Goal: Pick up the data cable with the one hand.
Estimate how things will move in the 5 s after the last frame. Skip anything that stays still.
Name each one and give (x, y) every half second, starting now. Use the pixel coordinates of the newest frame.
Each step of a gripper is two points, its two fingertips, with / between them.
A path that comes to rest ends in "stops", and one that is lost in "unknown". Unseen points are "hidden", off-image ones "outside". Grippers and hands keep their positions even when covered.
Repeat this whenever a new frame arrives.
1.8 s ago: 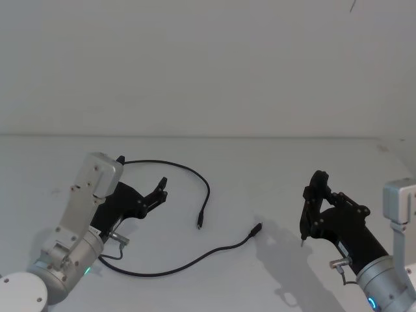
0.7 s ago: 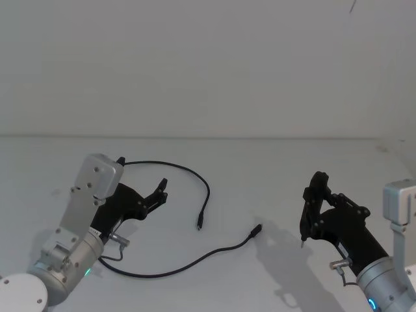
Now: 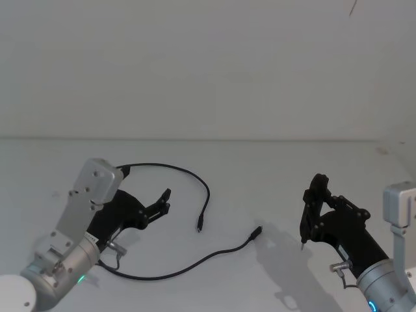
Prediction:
left gripper: (128, 168)/(169, 190) (138, 187)/(175, 216) (153, 209)/(186, 240) (165, 230)/(197, 261) (172, 243)/(205, 271) (180, 244)/(214, 271) (189, 245)/(223, 272) (197, 247)/(229, 272) (203, 249)/(225, 266) (209, 251)/(220, 260) (213, 253)/(218, 257)

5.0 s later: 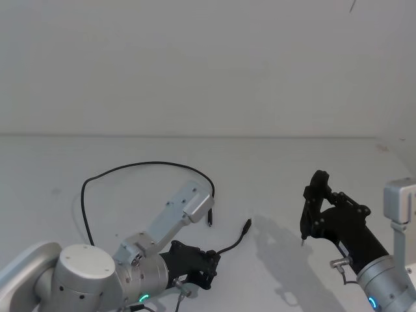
black test pen: (312, 205) (328, 175) (338, 138) (324, 137) (311, 135) (297, 134) (291, 140) (287, 145) (285, 148) (283, 150) (281, 151)
left gripper: (213, 253)/(218, 257) (216, 249)/(220, 253) (213, 242)/(216, 247) (210, 239)/(213, 244) (207, 236)/(211, 242) (205, 233)/(208, 239) stops
right gripper: (307, 192)/(320, 189) (322, 162)/(336, 159) (333, 126)/(347, 122) (319, 124)/(333, 120) (306, 122)/(319, 118) (292, 120)/(306, 116) (287, 127)/(300, 123) (283, 132)/(296, 128) (281, 134)/(293, 130) (279, 136)/(291, 133) (277, 137)/(290, 133)

